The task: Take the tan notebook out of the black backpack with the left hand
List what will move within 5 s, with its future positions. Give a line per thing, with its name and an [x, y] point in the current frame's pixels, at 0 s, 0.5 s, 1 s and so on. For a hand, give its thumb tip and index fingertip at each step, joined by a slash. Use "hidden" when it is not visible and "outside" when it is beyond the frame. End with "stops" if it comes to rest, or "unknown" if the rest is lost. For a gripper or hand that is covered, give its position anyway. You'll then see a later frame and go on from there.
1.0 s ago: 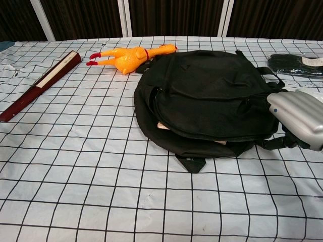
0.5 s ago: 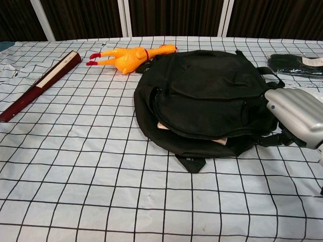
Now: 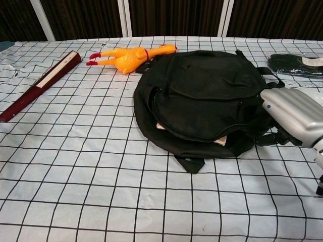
tan spiral notebook: [197, 112] [197, 112] [197, 112] [197, 112] [197, 112] [197, 112] [198, 112] [199, 112] [200, 107] [198, 104] [184, 106]
black backpack: [206, 103] [206, 103] [207, 99] [210, 91] [211, 89] stops
left robot hand: outside outside outside [101, 120]/[123, 77] [137, 124]/[157, 87] [156, 136]/[174, 103] [169, 138]/[181, 112] [173, 133]/[182, 110] [173, 122]/[181, 113] [170, 115]/[177, 108] [154, 115]/[160, 107]
right robot hand: [248, 137]/[239, 115] [243, 128]/[236, 108] [254, 77]/[242, 53] [257, 44]/[249, 18] [260, 34]/[253, 9] [262, 32]/[256, 7] [267, 31]/[262, 7] [274, 31]/[267, 8] [274, 35]/[264, 10] [279, 33]/[271, 10] [281, 34]/[273, 11]

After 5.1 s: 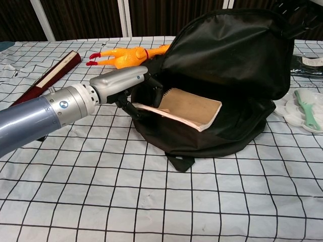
tan spiral notebook: [180, 107] [182, 110] [181, 94] [174, 74] [163, 5] [111, 1] [107, 4] [177, 11] [152, 92] [148, 111] [148, 111]
black backpack: [211, 88] [210, 89] [210, 91] [210, 91] [210, 90] [206, 99] [204, 104] stops
left robot hand: [150, 115]/[156, 107] [150, 115]/[151, 103] [149, 100]/[145, 92] [147, 67]/[132, 59] outside outside outside outside [99, 71]/[128, 34] [16, 75]/[54, 37] outside
right robot hand: [282, 34]/[274, 11] [281, 39]/[271, 16] [281, 41]/[271, 20] [281, 41]/[271, 19] [283, 40]/[272, 17] [277, 69]/[259, 49] [315, 111]/[286, 80] outside outside outside outside

